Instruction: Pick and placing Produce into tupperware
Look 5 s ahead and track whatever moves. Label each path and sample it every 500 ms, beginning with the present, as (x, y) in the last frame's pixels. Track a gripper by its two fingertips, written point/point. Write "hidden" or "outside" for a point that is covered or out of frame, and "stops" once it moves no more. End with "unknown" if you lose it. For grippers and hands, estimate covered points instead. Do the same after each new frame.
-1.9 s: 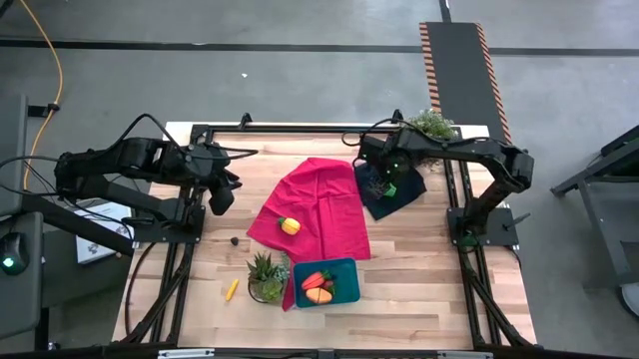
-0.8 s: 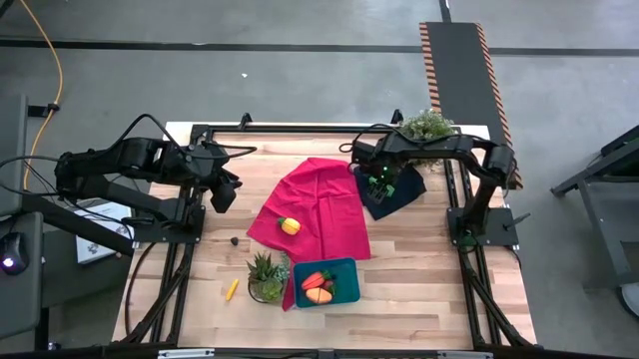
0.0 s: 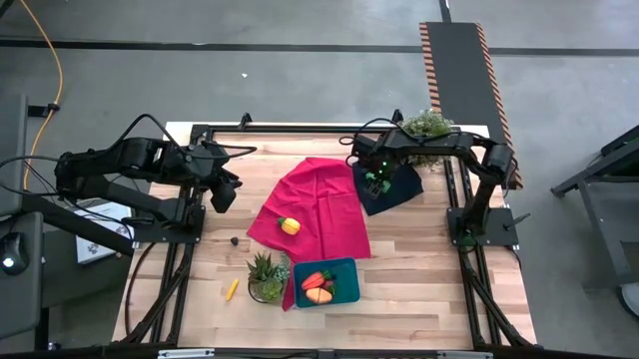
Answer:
green toy vegetable: (378, 182) (379, 182) (379, 182) (373, 180) (366, 178) (357, 180) (343, 203) (329, 226) (319, 249) (324, 269) hidden
robot's left gripper: (239, 179)/(242, 183) (239, 179)/(242, 183) (239, 179)/(242, 183) (239, 179)/(242, 184) (239, 179)/(242, 184) (239, 179)/(242, 184) (239, 179)/(241, 184) (240, 179)/(242, 184) (243, 181)/(245, 186) (240, 202)/(242, 206) (240, 203)/(241, 207)
robot's right gripper: (374, 189)/(382, 179) (370, 189)/(379, 177) (372, 190)/(382, 179) (373, 190)/(381, 181) (372, 188)/(379, 180) (346, 181)/(353, 173) (320, 201)/(326, 191) (310, 230)/(315, 219) (316, 262)/(319, 249) (324, 280)/(328, 267) (329, 282)/(334, 268)

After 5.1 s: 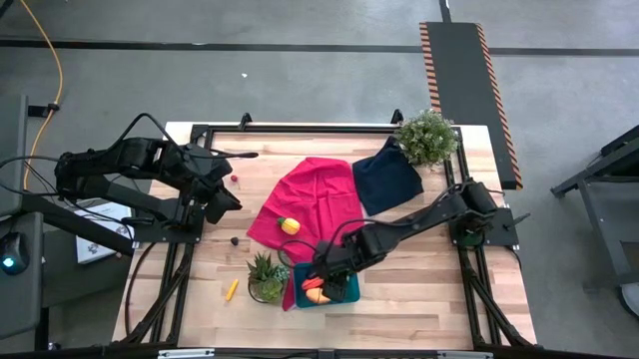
robot's left gripper: (240, 203)/(241, 207) (239, 203)/(241, 206) (237, 203)/(239, 207) (236, 203)/(238, 207) (236, 203)/(238, 207) (237, 201)/(238, 205) (236, 201)/(238, 205) (237, 198)/(239, 202) (237, 197)/(239, 201) (251, 187)/(251, 193) (277, 192)/(277, 199)
robot's right gripper: (329, 281)/(334, 268) (331, 279)/(336, 266) (334, 285)/(339, 272) (332, 287)/(337, 273) (332, 287)/(337, 271) (332, 287)/(337, 272) (334, 292)/(339, 277) (308, 282)/(312, 268) (275, 246)/(277, 231) (286, 164)/(295, 149) (333, 139)/(346, 127)

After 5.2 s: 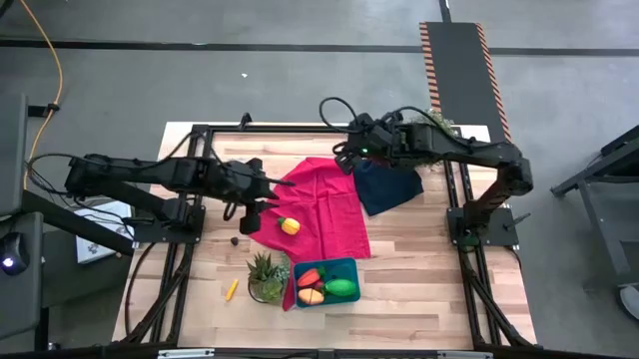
robot's left gripper: (279, 199)/(279, 205) (281, 205)/(280, 211) (286, 209)/(281, 225) (289, 214)/(282, 230) (292, 214)/(285, 232) (295, 211)/(288, 229) (295, 217)/(287, 234) stops
robot's right gripper: (343, 143)/(357, 132) (352, 171)/(363, 161) (352, 181)/(362, 170) (362, 184)/(372, 173) (367, 181)/(377, 171) stops

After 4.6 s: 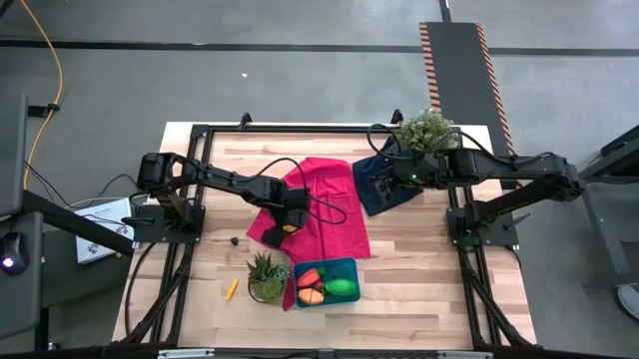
yellow toy pineapple: (290, 225) (290, 225) (291, 225) (303, 220) (312, 213) (312, 209) (306, 207) (299, 206) (279, 198) (261, 196) (249, 204)
robot's left gripper: (294, 219)/(287, 234) (293, 221)/(288, 232) (292, 220)/(288, 232) (306, 214)/(301, 226) (314, 206)/(311, 220) (314, 204)/(310, 218) (306, 200)/(302, 214) (299, 199)/(293, 214) (283, 188)/(277, 204) (266, 188)/(260, 204) (254, 201)/(249, 216)
robot's right gripper: (368, 178)/(378, 168) (368, 178)/(378, 168) (368, 178)/(378, 168) (369, 177)/(380, 167) (384, 171)/(395, 161) (384, 170)/(395, 161) (384, 170)/(395, 161) (384, 170)/(395, 161) (384, 169)/(395, 161) (383, 168)/(395, 161) (372, 171)/(384, 164)

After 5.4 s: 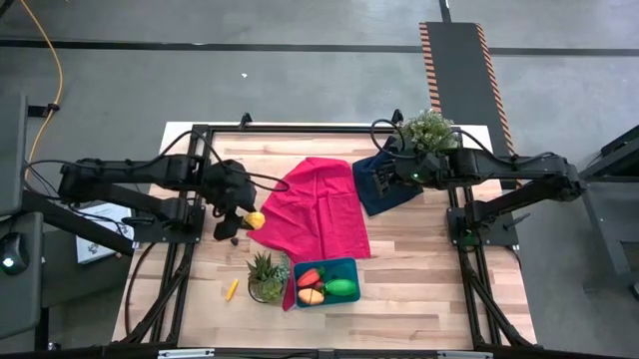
yellow toy pineapple: (253, 219) (272, 230) (290, 246) (306, 259) (313, 266) (316, 273) (316, 276) (318, 282) (324, 293) stops
robot's left gripper: (257, 214)/(254, 227) (280, 218)/(276, 233) (292, 242)/(289, 258) (311, 252)/(310, 268) (314, 257)/(314, 272) (314, 268)/(314, 282) (315, 269)/(315, 284) (315, 268)/(315, 286) (315, 270)/(314, 288) (304, 259)/(304, 272) (280, 230)/(283, 242)
robot's right gripper: (367, 172)/(379, 165) (365, 174)/(377, 166) (364, 183)/(374, 173) (367, 196)/(375, 183) (370, 202)/(378, 189) stops

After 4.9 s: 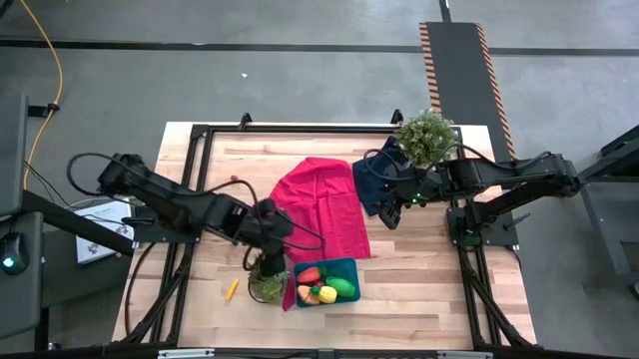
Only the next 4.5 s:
robot's left gripper: (287, 236)/(290, 248) (259, 213)/(265, 224) (230, 207)/(239, 216) (214, 234)/(224, 240) (209, 248)/(220, 252) (213, 247)/(225, 247) (227, 242)/(238, 242) (226, 235)/(237, 236) (227, 241)/(238, 242) (228, 241)/(239, 242)
robot's right gripper: (370, 205)/(377, 192) (370, 210)/(376, 197) (368, 210)/(375, 196) (361, 206)/(367, 192) (358, 192)/(364, 179) (359, 203)/(360, 187) (361, 208)/(360, 192) stops

